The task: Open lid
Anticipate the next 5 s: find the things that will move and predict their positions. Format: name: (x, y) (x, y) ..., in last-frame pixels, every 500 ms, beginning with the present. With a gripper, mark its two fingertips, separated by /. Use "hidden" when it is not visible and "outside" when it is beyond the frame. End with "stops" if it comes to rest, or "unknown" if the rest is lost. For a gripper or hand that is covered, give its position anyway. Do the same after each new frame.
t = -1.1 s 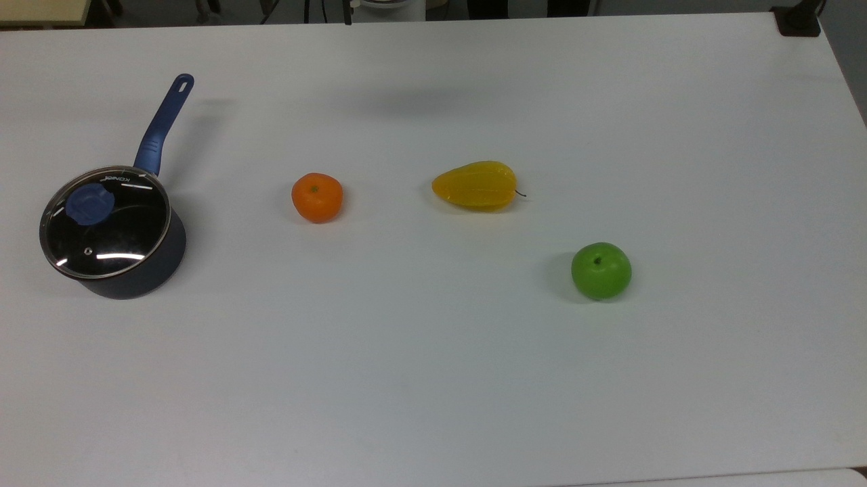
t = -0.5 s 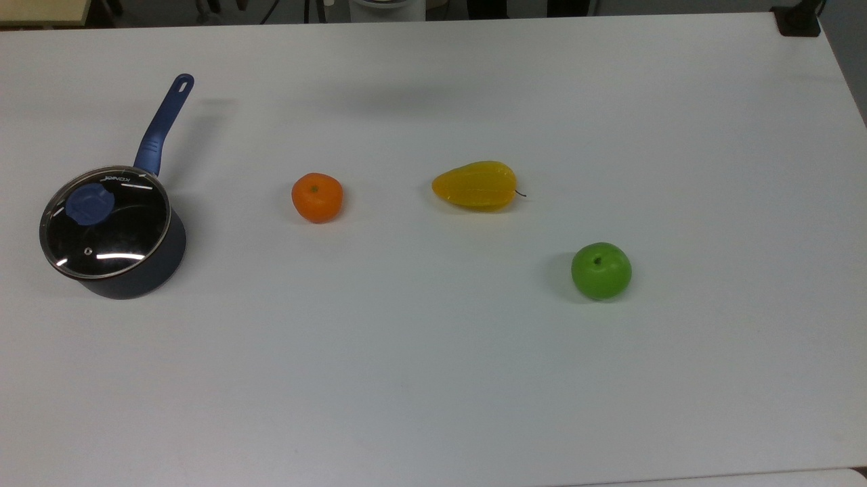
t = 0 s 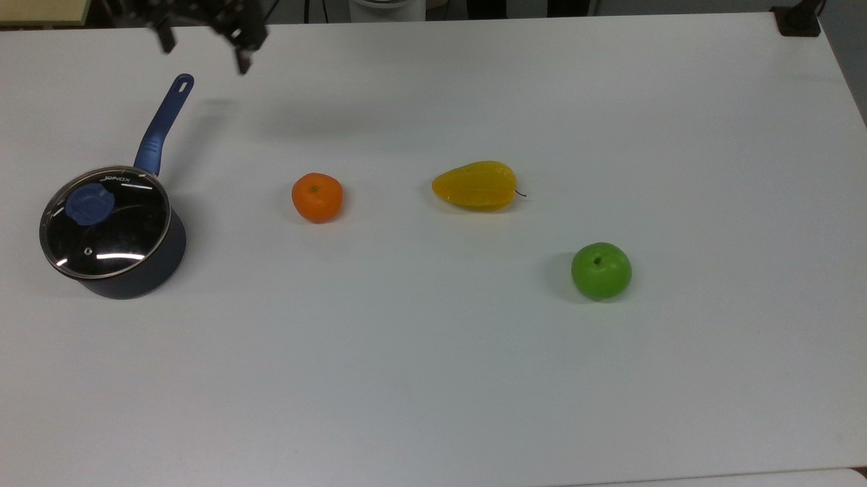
glass lid with blue knob: (104, 223) (104, 223) (104, 223) (104, 223) (104, 223) (103, 221) (114, 211) (202, 211) (342, 229) (401, 249) (405, 265)
gripper: (171, 50)/(240, 70) (63, 111)/(123, 141) (47, 170)/(103, 200) (57, 188)/(113, 218) (66, 193)/(117, 220) (74, 199)/(112, 220) (60, 176)/(100, 197) (162, 187)/(206, 206) (331, 205)/(374, 217) (384, 244)/(426, 254) (385, 256)/(427, 265)

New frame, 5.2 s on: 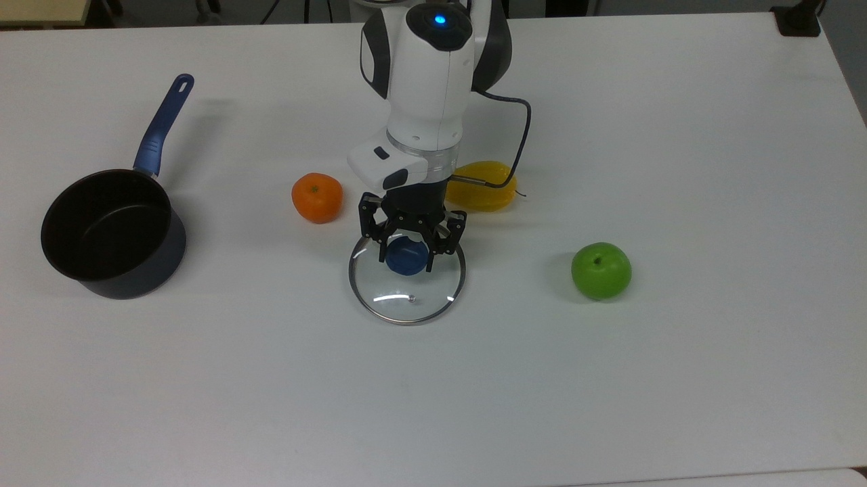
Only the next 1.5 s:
gripper: (386, 258)/(427, 266) (378, 255)/(436, 267) (352, 202)/(417, 220) (317, 72)/(390, 78)

